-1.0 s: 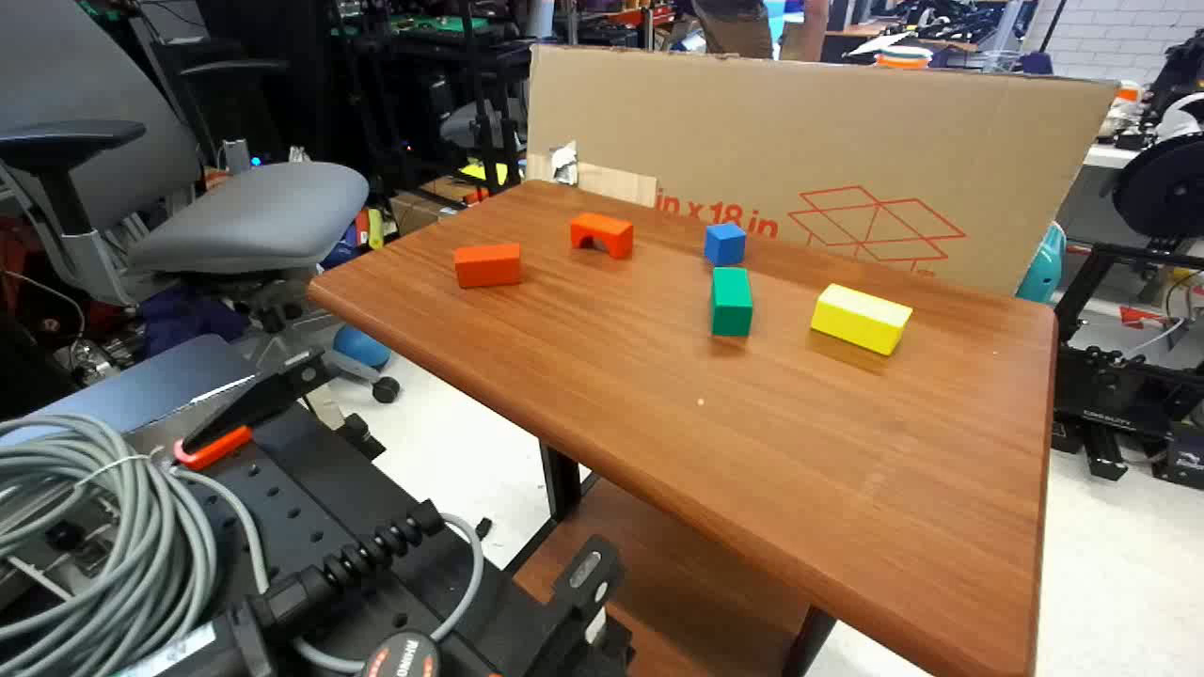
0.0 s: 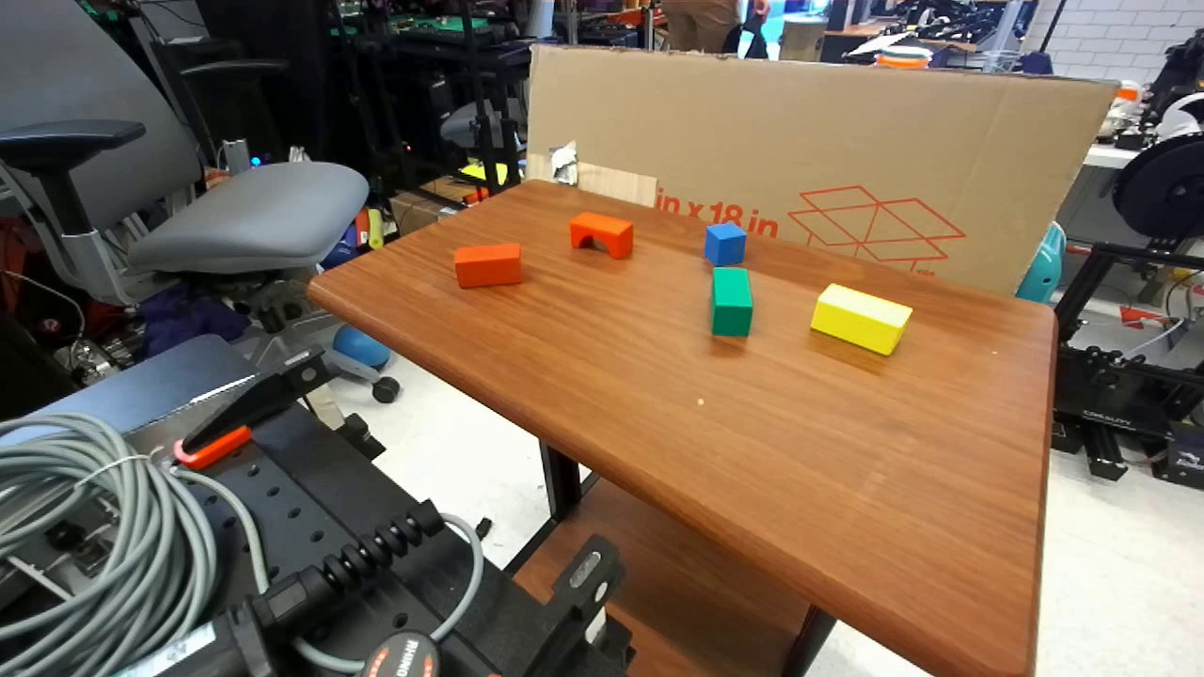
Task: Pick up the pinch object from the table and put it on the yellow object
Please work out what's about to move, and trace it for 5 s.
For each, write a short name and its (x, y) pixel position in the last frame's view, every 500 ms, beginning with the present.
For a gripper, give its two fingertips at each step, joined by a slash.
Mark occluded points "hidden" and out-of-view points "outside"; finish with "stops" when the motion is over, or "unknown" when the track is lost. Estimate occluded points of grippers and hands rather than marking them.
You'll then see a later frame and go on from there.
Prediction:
red rectangular block: (487, 265) (487, 265) (487, 265) (487, 265) (487, 265) (487, 265) (487, 265) (487, 265) (487, 265) (481, 254) (540, 213)
gripper: outside outside outside (446, 129)/(309, 113) (483, 169)/(365, 165) (526, 205)/(423, 205) (541, 236)/(444, 247) (532, 252)/(440, 267) (536, 259)/(452, 271) (517, 262)/(459, 269) (556, 221)/(496, 224)

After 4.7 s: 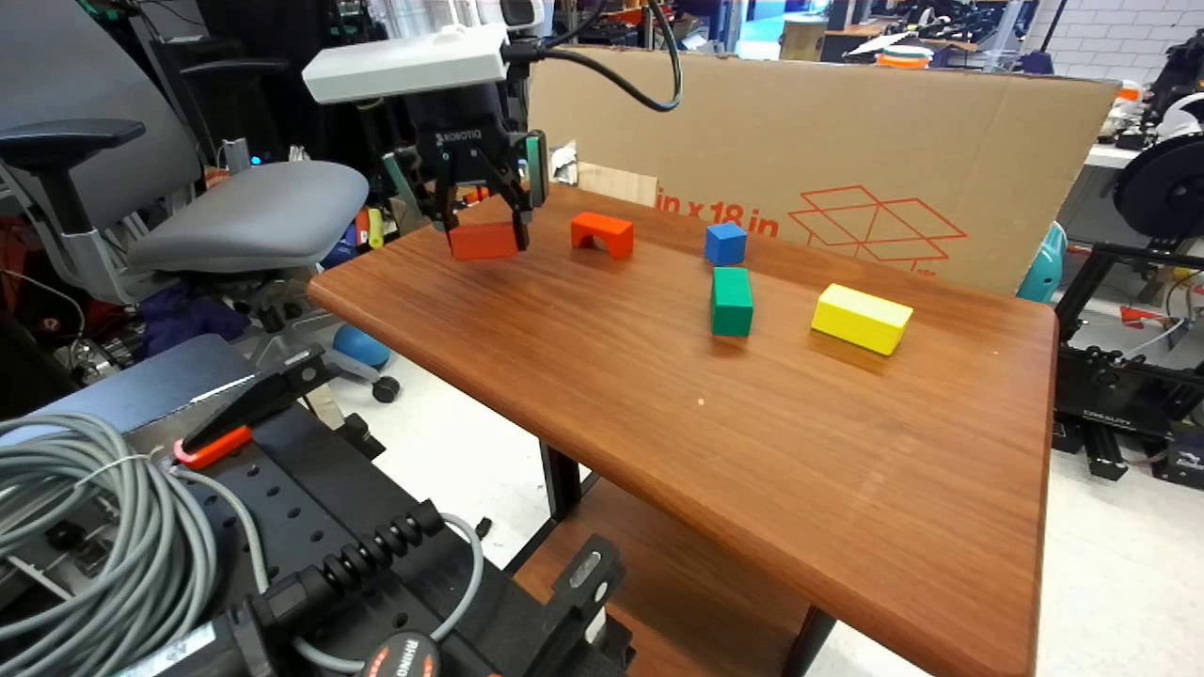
red rectangular block: (484, 241) (589, 188) (731, 188) (785, 202) (824, 218) (875, 232) (872, 249) (871, 269) (871, 280) (865, 290) (865, 290)
gripper: (521, 247)/(463, 252) (627, 200)/(562, 200) (789, 201)/(709, 197) (831, 234)/(755, 219) (870, 241)/(789, 226) (920, 255)/(831, 242) (914, 270)/(826, 255) (911, 297)/(825, 280) (916, 301)/(830, 283) (910, 309)/(815, 288) (933, 276)/(812, 253)

